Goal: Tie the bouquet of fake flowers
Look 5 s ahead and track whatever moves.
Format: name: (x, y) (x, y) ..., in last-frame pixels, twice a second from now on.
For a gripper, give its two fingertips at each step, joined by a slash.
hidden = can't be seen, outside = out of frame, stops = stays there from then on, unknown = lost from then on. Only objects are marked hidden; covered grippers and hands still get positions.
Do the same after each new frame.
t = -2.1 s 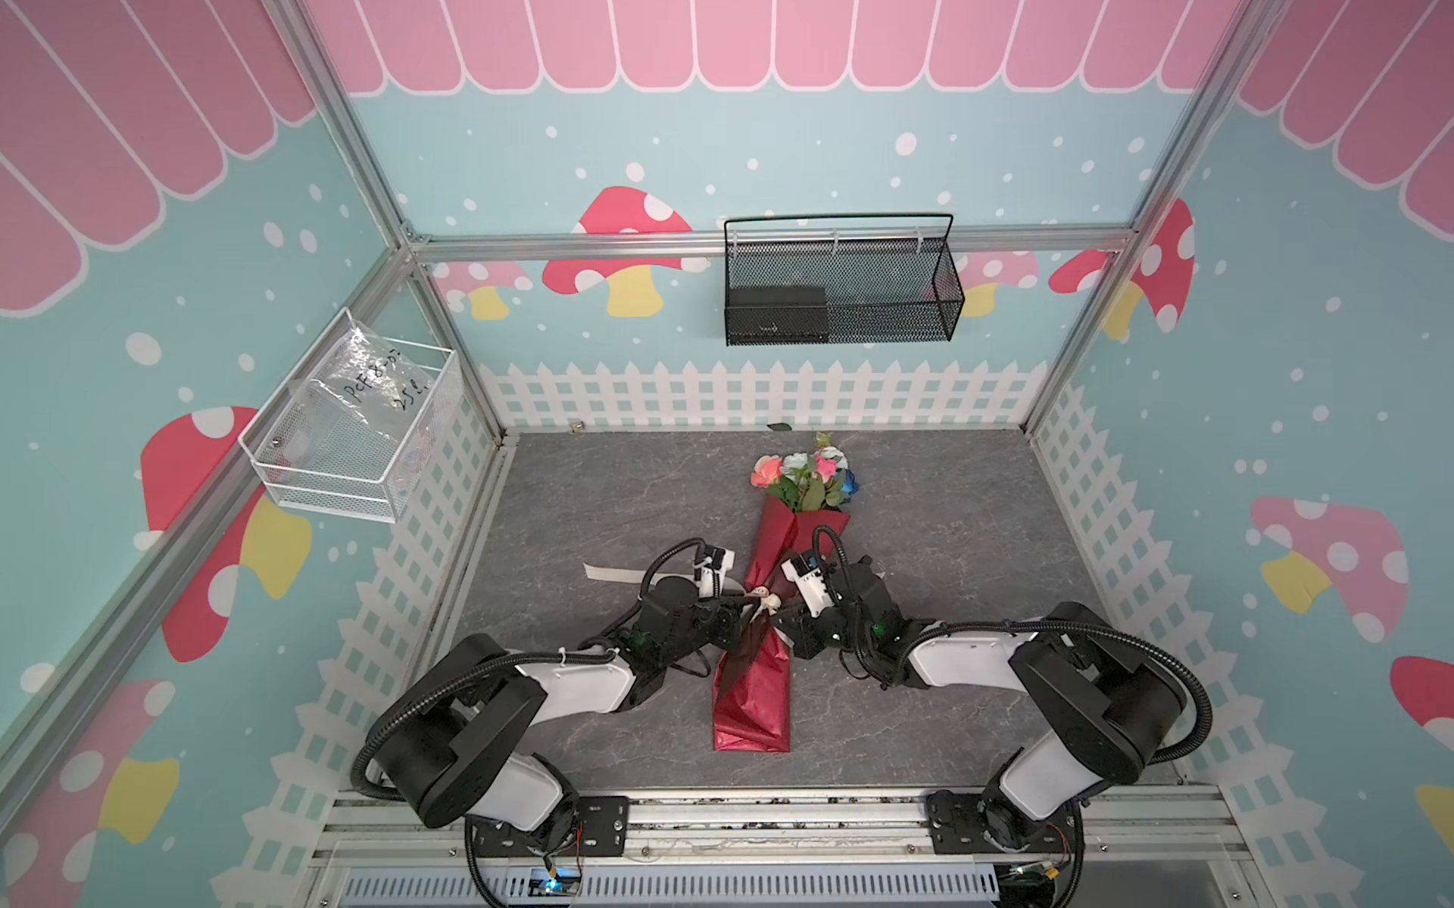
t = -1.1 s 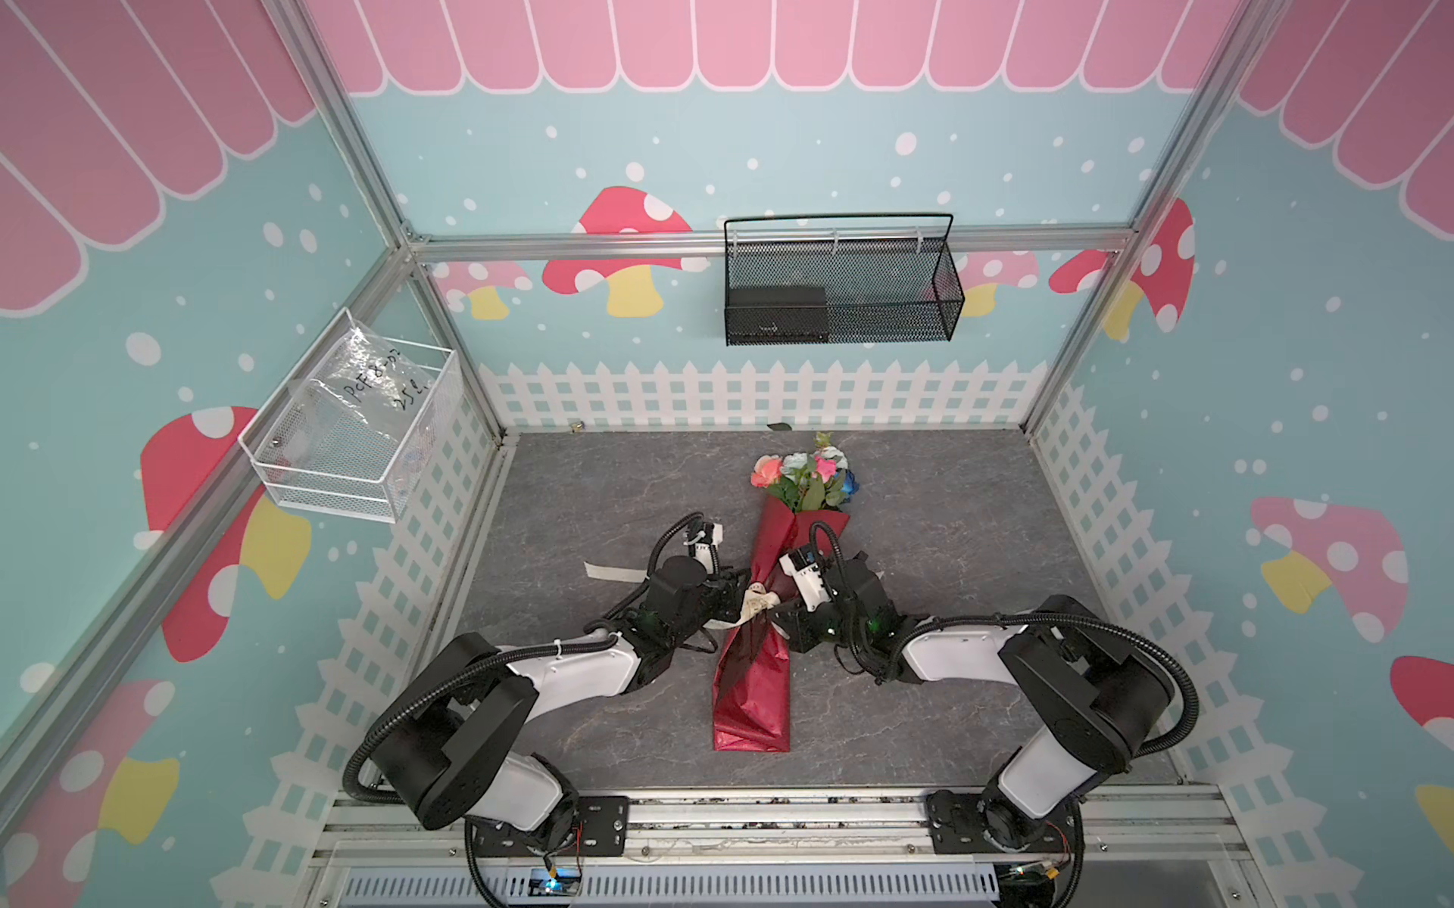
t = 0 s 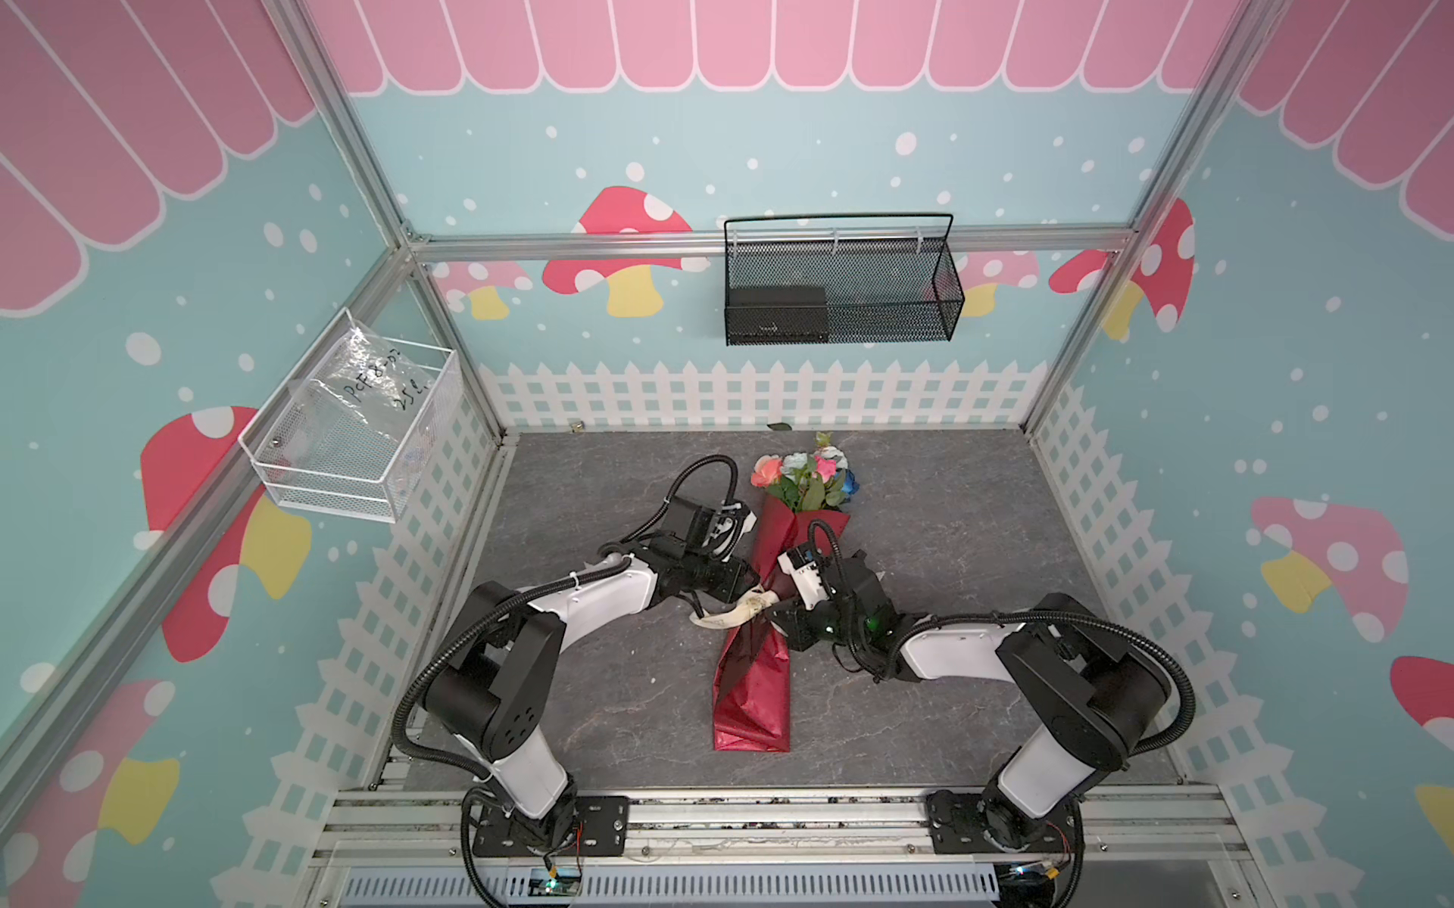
right gripper: (766, 615)/(770, 608) (766, 615)/(770, 608) (766, 615)/(770, 608) (766, 615)/(770, 608) (766, 615)/(770, 608) (766, 615)/(770, 608) (766, 615)/(770, 608) (766, 614)/(771, 607) (770, 610)/(777, 599) (775, 603)/(785, 585) (766, 589)/(777, 571)

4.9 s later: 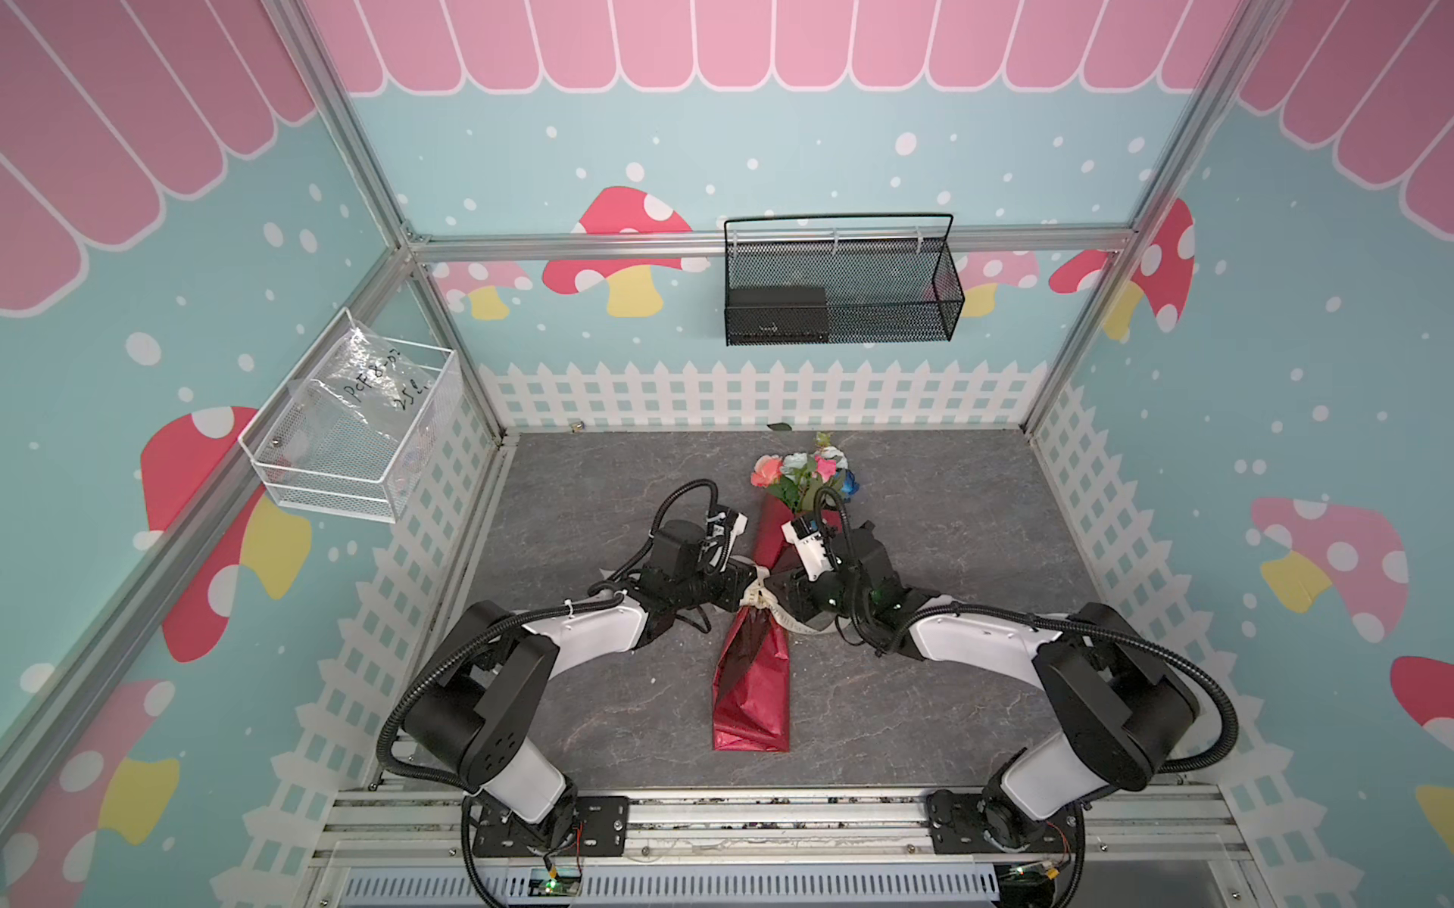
left gripper: (752, 579)/(754, 572) (752, 579)/(754, 572) (752, 579)/(754, 572) (749, 583)/(753, 573) (733, 601)/(744, 577) (743, 610)/(757, 583) (769, 612)/(783, 589) (771, 617)/(785, 596) stops
right gripper: (768, 590)/(779, 572) (759, 583)/(770, 567) (757, 583)/(767, 569) (761, 583)/(767, 574) (780, 595)/(787, 586) (794, 597)/(800, 588) (802, 593)/(807, 584) (804, 592)/(809, 583) (802, 591)/(806, 582) (797, 570)/(802, 559) (795, 577)/(802, 566)

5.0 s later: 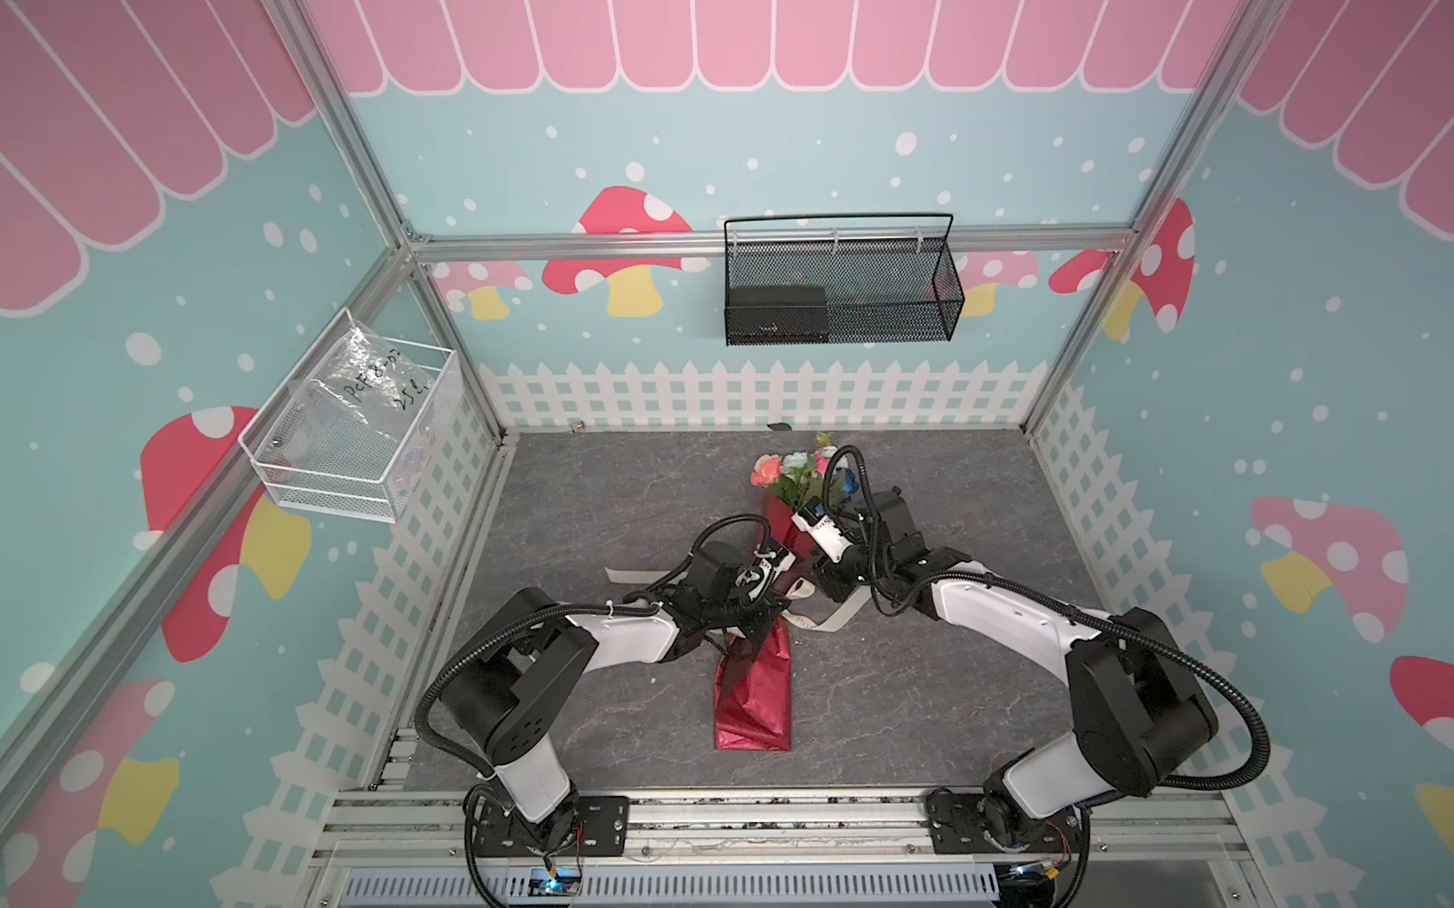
left gripper: (777, 613)/(786, 602) (779, 613)/(788, 602) (784, 611)/(793, 599) (786, 611)/(793, 599) (788, 611)/(795, 599) (789, 611)/(795, 599) (791, 610)/(798, 599) (793, 608)/(800, 597) (795, 608)/(802, 597) (761, 621)/(774, 593) (750, 628)/(764, 607)

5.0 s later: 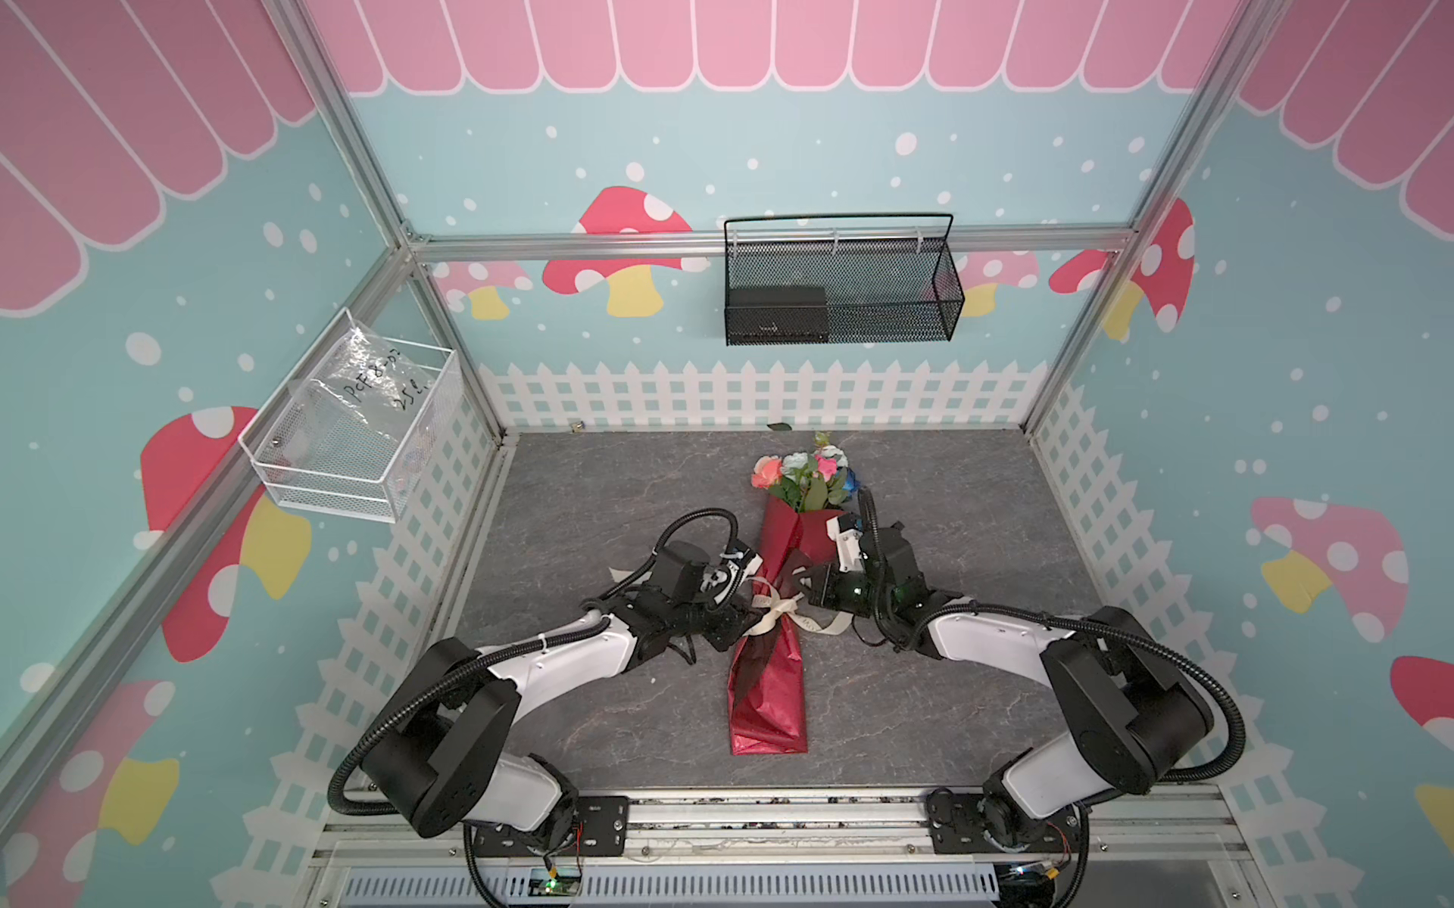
flower bouquet in red wrap: (784, 597) (784, 597) (784, 597) (784, 597) (788, 595) (791, 592) (795, 588) (797, 585) (799, 581) (809, 579) (832, 581)
cream ribbon: (763, 606) (763, 606) (765, 604) (768, 604) (775, 604) (784, 602) (786, 595) (785, 590) (787, 587) (799, 587) (820, 588)
left gripper: (750, 629)/(763, 608) (754, 638)/(768, 622) (753, 627)/(760, 615) (754, 617)/(759, 611) (752, 620)/(757, 613) (750, 617)/(752, 611) (750, 617)/(752, 611) (750, 615)/(753, 609) (751, 612)/(754, 606) (761, 611)/(763, 604) (782, 611)/(784, 602)
right gripper: (802, 590)/(804, 583) (802, 590)/(804, 583) (808, 589)/(811, 582) (818, 588)/(820, 581) (834, 583)/(836, 577) (843, 581)/(843, 574) (857, 579)/(857, 572) (861, 572)/(863, 566) (868, 569)/(869, 562) (885, 567)/(885, 560) (906, 567)/(900, 540)

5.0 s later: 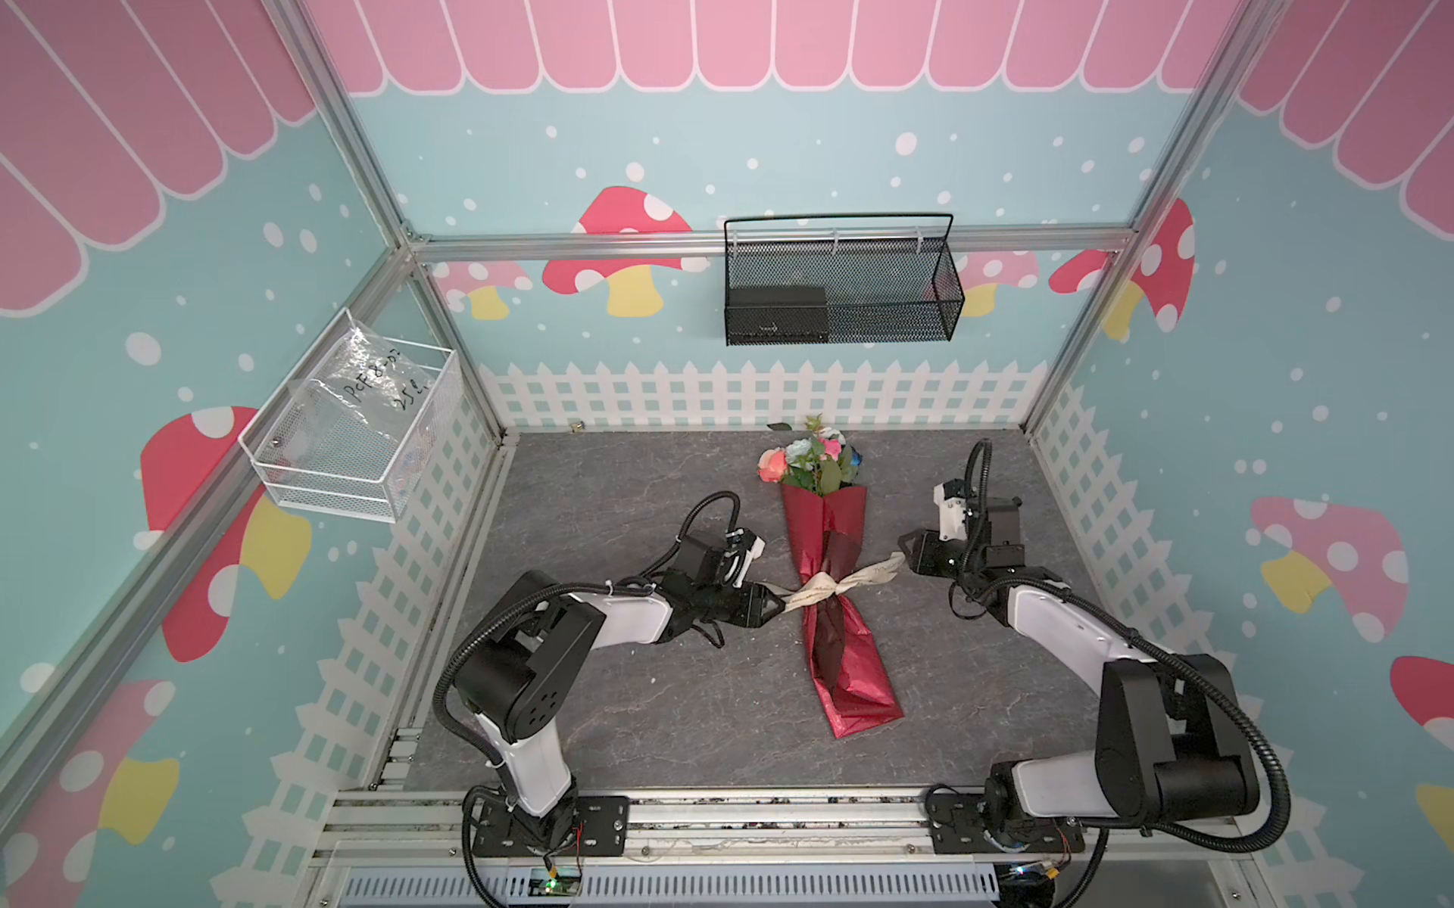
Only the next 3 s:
left gripper: (782, 611)/(784, 602) (725, 592)/(741, 556) (625, 622)/(607, 574) (609, 600)/(593, 557) (619, 582)/(612, 542) stops
right gripper: (906, 567)/(900, 540) (931, 558)/(925, 518) (950, 599)/(961, 558) (951, 602)/(964, 558) (942, 597)/(952, 553) (933, 593)/(938, 548) (938, 586)/(945, 543)

